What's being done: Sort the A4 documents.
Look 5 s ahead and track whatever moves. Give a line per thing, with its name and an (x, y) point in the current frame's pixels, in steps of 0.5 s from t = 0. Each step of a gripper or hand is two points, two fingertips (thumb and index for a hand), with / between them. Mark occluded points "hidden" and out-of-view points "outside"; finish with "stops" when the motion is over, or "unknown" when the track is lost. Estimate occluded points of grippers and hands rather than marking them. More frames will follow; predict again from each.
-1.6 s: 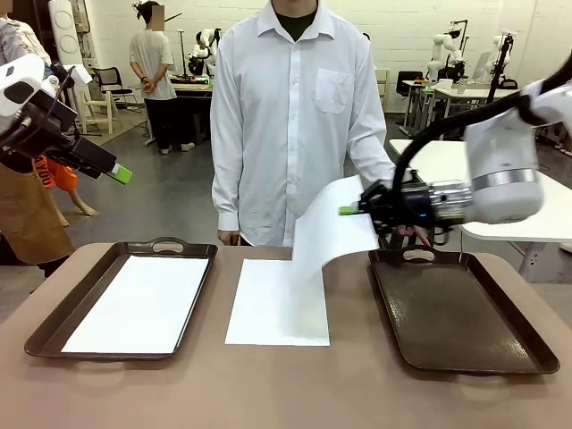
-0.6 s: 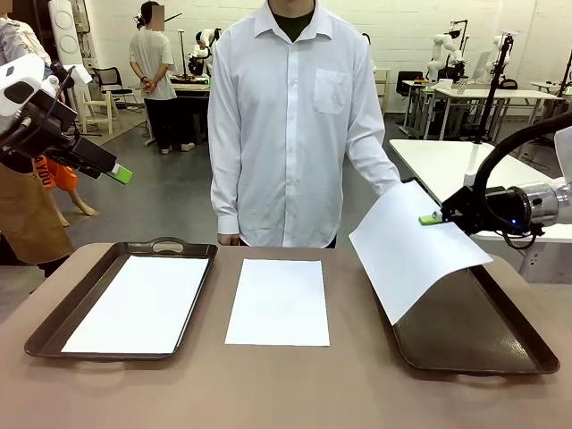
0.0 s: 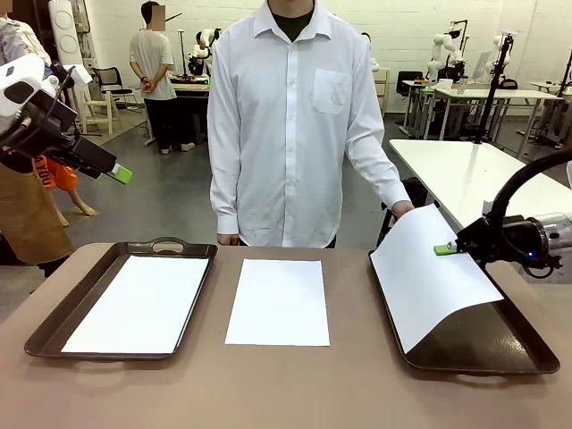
white A4 sheet: (428, 273) (432, 280) (436, 288) (440, 296) (442, 300) (443, 305) stops
hand on the right: (404, 232)/(427, 245) (403, 232)/(427, 244) (402, 232)/(426, 243) (401, 231)/(425, 242) (389, 228)/(405, 237) (377, 225)/(384, 231) (341, 244)/(348, 248) (342, 244)/(349, 246) (337, 242)/(343, 245) stops
robot's right gripper: (436, 255)/(436, 255) (450, 272)/(450, 271) (450, 285)/(450, 285) (451, 285)/(451, 285) (458, 292)/(453, 285) (476, 296)/(460, 283) (494, 290)/(468, 278) (495, 290)/(467, 277) (495, 290)/(467, 277) (495, 290)/(467, 277) (506, 258)/(481, 247)

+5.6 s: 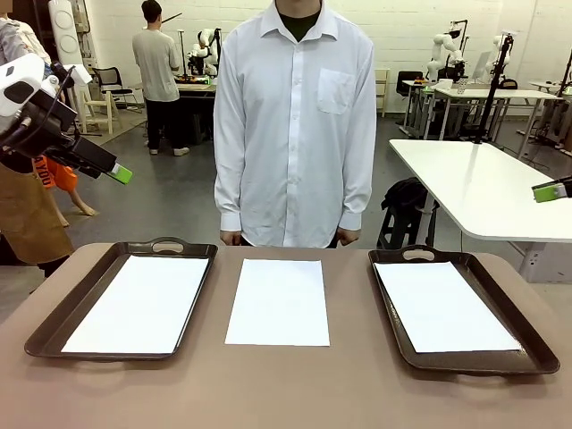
white A4 sheet: (280, 302) (280, 302) (280, 302) (280, 302) (280, 302) (280, 302) (280, 302) (280, 293) (280, 270) (279, 250) (273, 241)
hand on the left: (237, 245)/(231, 247) (238, 245)/(232, 247) (237, 245)/(231, 247) (236, 246)/(231, 248) (238, 246)/(233, 248) (241, 243)/(240, 246) (245, 244)/(246, 253) (244, 249)/(241, 259) (245, 238)/(240, 245) (246, 227)/(239, 232) (246, 220)/(239, 225)
hand on the right: (336, 242)/(342, 245) (337, 242)/(343, 246) (336, 242)/(342, 246) (336, 242)/(343, 246) (338, 243)/(344, 247) (334, 240)/(341, 244) (329, 239)/(335, 250) (325, 243)/(330, 260) (315, 234)/(323, 245) (307, 225)/(317, 232) (306, 219)/(317, 226)
robot's right gripper: (534, 194)/(535, 196) (539, 195)/(551, 211) (521, 212)/(531, 229) (503, 203)/(509, 214) stops

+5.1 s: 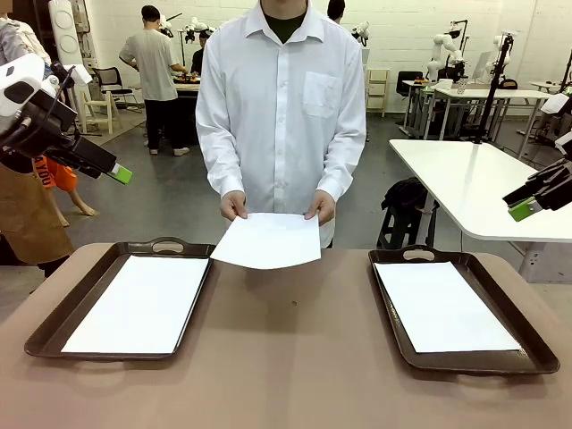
white A4 sheet: (272, 240) (271, 238) (271, 237) (259, 235) (256, 231) (259, 231) (262, 231) (264, 226) (267, 223) (270, 224) (274, 225)
hand on the left: (246, 218)/(239, 223) (244, 217)/(235, 222) (242, 216)/(232, 221) (237, 214)/(227, 218) (240, 210)/(229, 214) (244, 209)/(232, 212) (247, 207)/(236, 211) (248, 204)/(237, 208) stops
hand on the right: (306, 218)/(316, 225) (342, 222)/(364, 233) (378, 226)/(411, 241) (416, 227)/(442, 240) (418, 232)/(445, 245) (418, 232)/(445, 245) (418, 232)/(445, 246) (418, 232)/(443, 246) stops
robot's right gripper: (507, 205)/(511, 216) (507, 205)/(511, 216) (507, 205)/(511, 216) (507, 205)/(511, 216) (507, 205)/(511, 216) (507, 205)/(511, 216) (447, 218)/(443, 216) (390, 246)/(380, 229) (345, 249)/(334, 221) (316, 241)/(305, 212) (307, 231)/(298, 200)

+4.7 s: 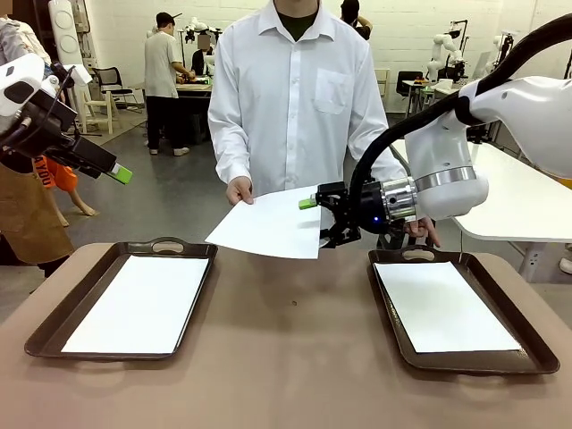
white A4 sheet: (273, 224) (274, 225) (275, 225) (275, 225) (275, 227) (293, 242) (298, 245) (297, 243) (324, 236) (361, 239) (394, 254)
hand on the left: (252, 203)/(240, 207) (253, 204)/(241, 208) (254, 205)/(242, 209) (254, 205)/(242, 209) (254, 205)/(242, 209) (248, 225)/(244, 230) (240, 238)/(238, 243) (238, 243)/(234, 246) stops
robot's right gripper: (311, 237)/(299, 207) (306, 232)/(297, 201) (301, 228)/(296, 211) (299, 221)/(299, 218) (298, 220)/(298, 220) (301, 224)/(301, 223) (303, 221)/(303, 221) (303, 221)/(303, 221) (319, 215)/(319, 215) (408, 194)/(408, 194) (432, 212)/(432, 212)

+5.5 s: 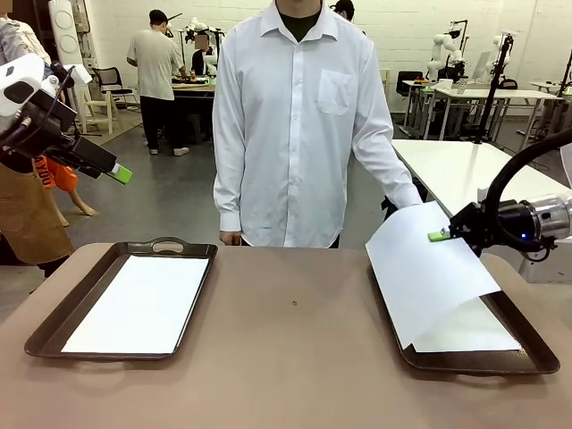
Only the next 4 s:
white A4 sheet: (426, 269) (439, 295) (442, 293) (442, 299) (446, 297) (446, 300) (447, 303) stops
hand on the right: (417, 236)/(442, 249) (417, 235)/(441, 248) (416, 233)/(440, 246) (416, 233)/(442, 245) (417, 232)/(442, 244) (414, 227)/(434, 240) (405, 224)/(420, 237) (374, 231)/(385, 240) (343, 238)/(350, 243)
robot's right gripper: (429, 240)/(429, 240) (439, 274)/(439, 274) (447, 271)/(447, 271) (447, 282)/(447, 282) (455, 283)/(455, 282) (460, 287)/(452, 280) (479, 284)/(460, 274) (488, 281)/(465, 271) (489, 280)/(466, 271)

